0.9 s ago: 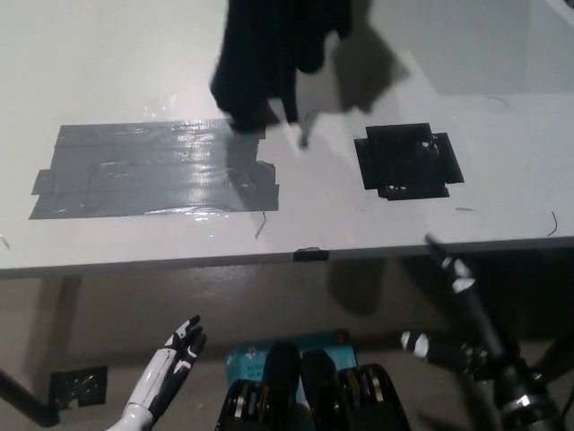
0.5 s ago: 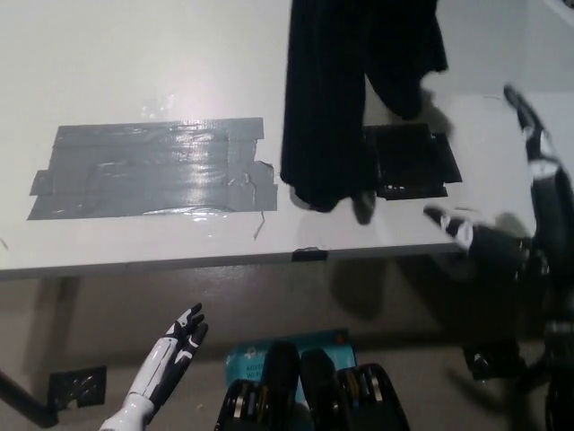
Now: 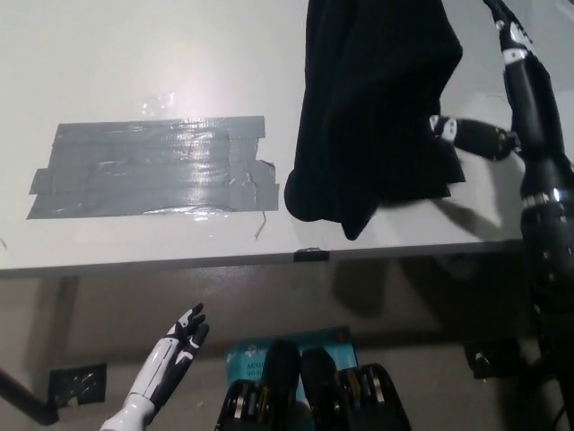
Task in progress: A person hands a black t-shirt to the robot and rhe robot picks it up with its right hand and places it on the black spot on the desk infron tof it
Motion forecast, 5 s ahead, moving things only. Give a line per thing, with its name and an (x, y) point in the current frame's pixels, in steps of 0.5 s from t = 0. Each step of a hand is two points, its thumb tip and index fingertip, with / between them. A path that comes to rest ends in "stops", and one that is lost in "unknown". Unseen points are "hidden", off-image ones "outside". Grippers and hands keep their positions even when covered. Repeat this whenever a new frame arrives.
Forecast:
black t-shirt: (370, 97) (387, 95) (377, 94) (384, 93) (396, 92) (400, 120) (391, 144) (383, 154) (383, 156) stops
left robot hand: (206, 326)/(201, 304) (209, 318)/(204, 297) (211, 315)/(206, 295) (211, 313)/(206, 293) (212, 309)/(207, 288) (213, 303)/(208, 283) (215, 294)/(209, 274) (217, 290)/(210, 271) (217, 293)/(211, 274) (216, 295)/(209, 278) (216, 302)/(209, 286)
right robot hand: (416, 122)/(482, 0) (430, 47)/(468, 0) outside outside outside outside (372, 70)/(384, 31) (336, 144)/(336, 105) (370, 171)/(387, 127) (464, 157)/(479, 69) (438, 306)/(454, 197)

